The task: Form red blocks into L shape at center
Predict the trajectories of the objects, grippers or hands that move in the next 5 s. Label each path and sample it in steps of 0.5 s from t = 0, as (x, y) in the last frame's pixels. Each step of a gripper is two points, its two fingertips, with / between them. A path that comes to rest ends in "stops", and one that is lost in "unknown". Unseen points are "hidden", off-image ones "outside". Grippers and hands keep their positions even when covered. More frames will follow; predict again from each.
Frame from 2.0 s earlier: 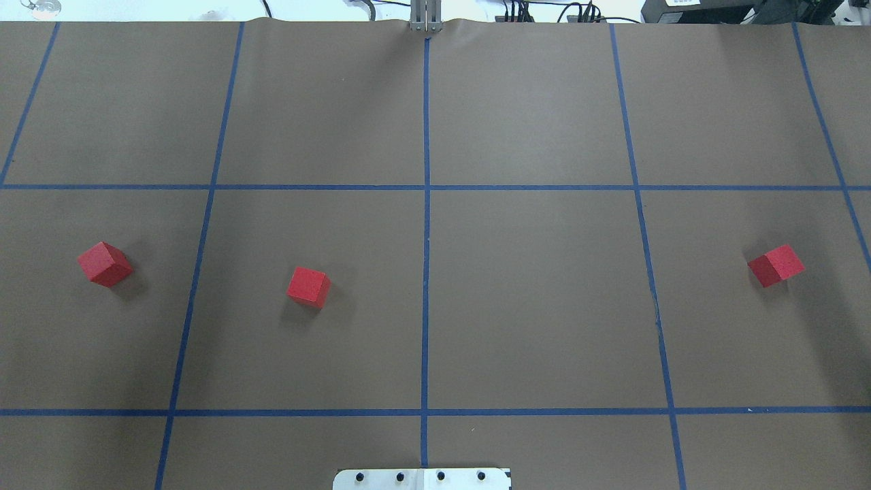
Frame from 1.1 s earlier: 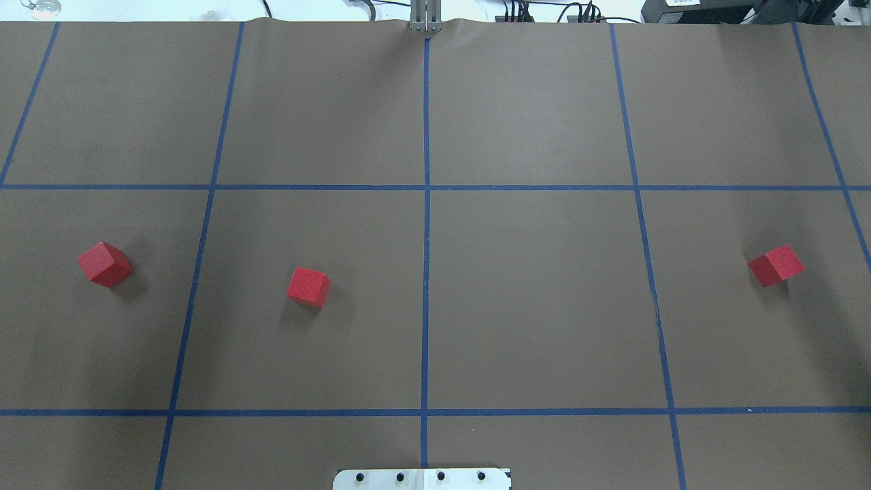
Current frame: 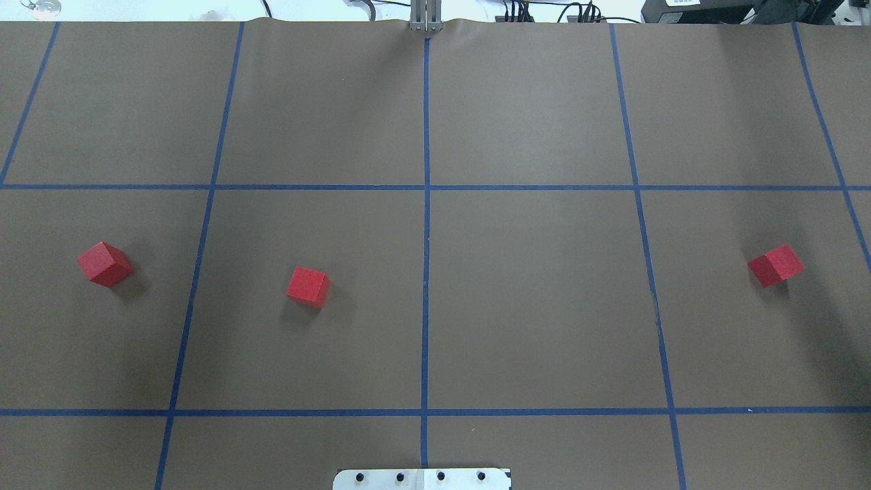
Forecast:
red cube: (776, 265) (776, 265) (776, 265) (776, 265) (776, 265) (761, 260) (703, 224) (570, 211) (448, 261) (429, 290) (426, 296)
robot's right gripper: outside (798, 228)/(844, 212) (769, 252)/(814, 236) (764, 262)/(809, 246) (759, 270)/(801, 253) (753, 262)/(777, 252) (697, 220)/(722, 211) (557, 205)/(586, 203) (435, 250)/(466, 253) (411, 285)/(441, 287) (411, 292)/(441, 293)

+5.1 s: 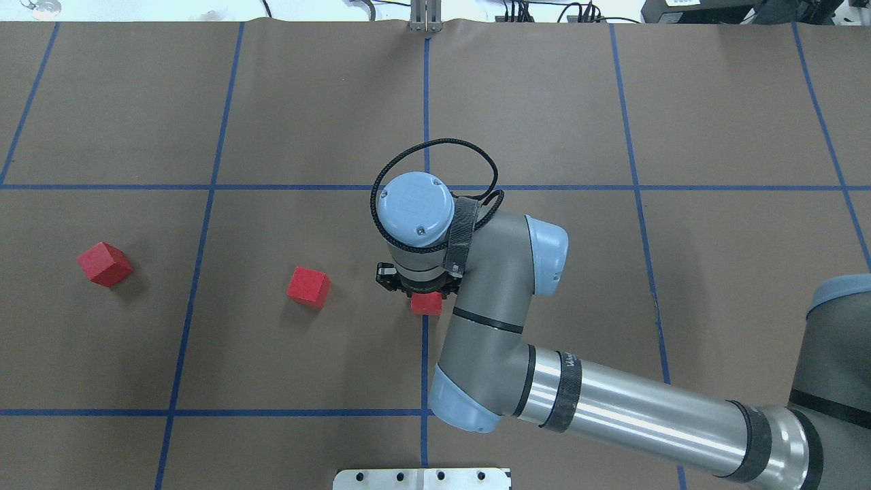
robot's left gripper: outside outside outside outside outside (38, 153)/(78, 172) (168, 235)/(212, 249) (246, 283)/(293, 298) (279, 299)/(328, 314) (276, 286)/(324, 303) (283, 269)/(330, 284)
robot's right gripper: (410, 292)/(440, 294) (405, 293)/(443, 294) (393, 282)/(447, 284) (457, 189)/(513, 191) (636, 102)/(691, 96) (829, 102)/outside outside outside stops

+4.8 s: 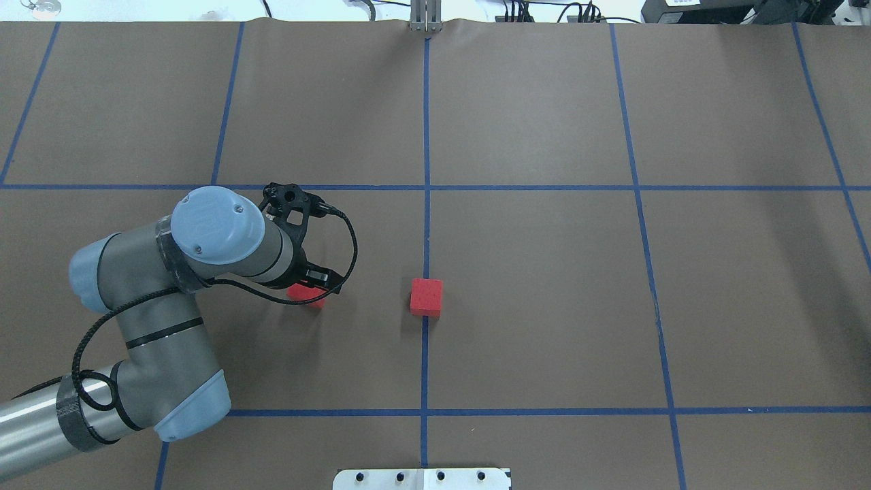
red cube: (309, 287) (309, 287) (308, 287) (323, 275) (354, 248) (386, 250) (419, 252) (433, 254) (434, 257) (433, 259) (428, 264)
robot's left gripper: (281, 271)/(329, 287) (283, 272)/(329, 286) (296, 284)/(325, 293) (305, 272)/(333, 280) (353, 233)/(384, 238) (406, 219)/(436, 221) (422, 247)/(452, 249) (418, 248)/(448, 249) (417, 249)/(446, 249) (422, 259)/(451, 259) (415, 265)/(445, 265)

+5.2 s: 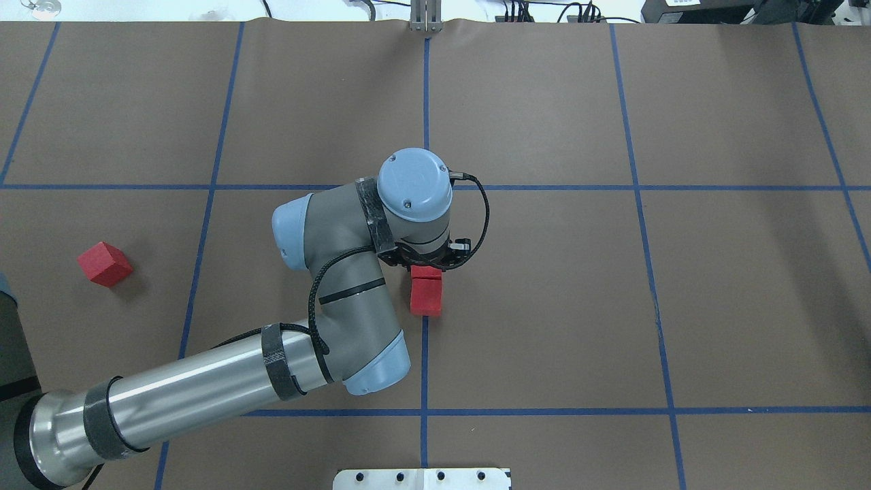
robot's left gripper: (413, 266)/(443, 267) (413, 269)/(443, 269) (414, 271)/(444, 272) (414, 272)/(444, 273) (415, 273)/(445, 274) (415, 273)/(445, 275) (413, 274)/(444, 276) (404, 268)/(455, 271) (394, 259)/(448, 267) (273, 230)/(326, 251) (137, 210)/(179, 240)

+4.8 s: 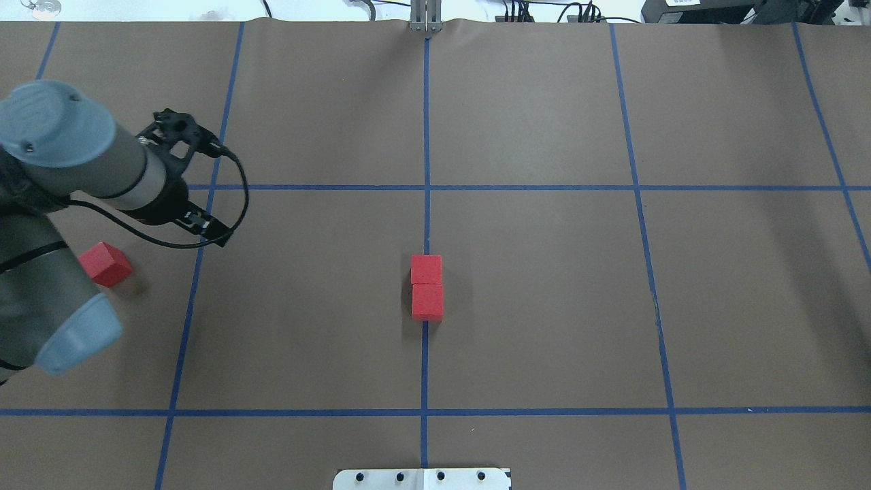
red cube: (105, 264) (105, 264) (105, 264) (105, 264) (105, 264) (105, 264) (105, 264) (106, 265) (111, 263) (126, 252) (165, 201)
robot's left gripper: (179, 213)/(225, 240) (87, 209)/(123, 242) (65, 220)/(98, 254) (64, 230)/(96, 262) (74, 239)/(106, 270) (79, 246)/(111, 277) (80, 250)/(112, 281) (86, 259)/(111, 283) (91, 263)/(109, 281) (110, 252)/(127, 271) (157, 202)/(173, 224)

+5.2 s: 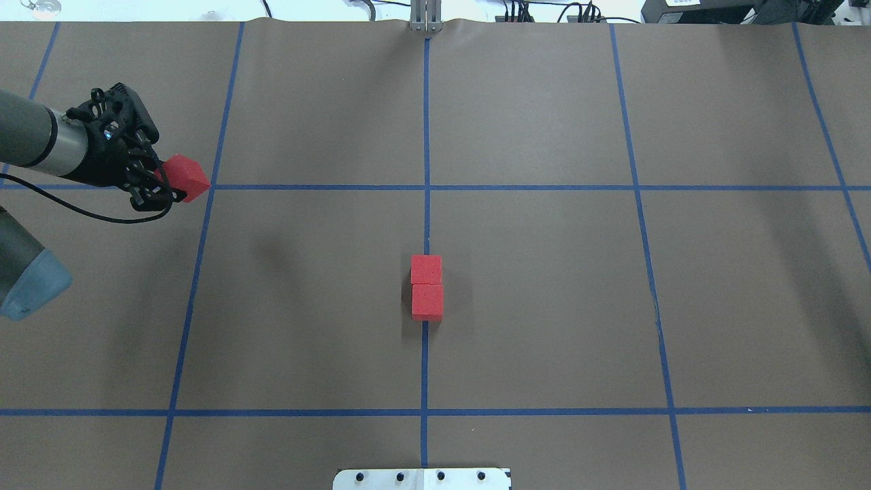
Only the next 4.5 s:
red cube: (182, 178) (189, 150) (223, 168) (260, 190) (298, 213) (337, 238) (376, 263) (388, 274) (392, 282) (396, 283)
robot's left gripper: (169, 173)/(183, 198) (175, 142)/(189, 169) (201, 144)/(213, 174) (237, 161)/(245, 191) (301, 199)/(301, 230) (364, 223)/(360, 252) (374, 246)/(371, 275) (379, 259)/(377, 288) (388, 267)/(386, 297) (388, 268)/(388, 297)

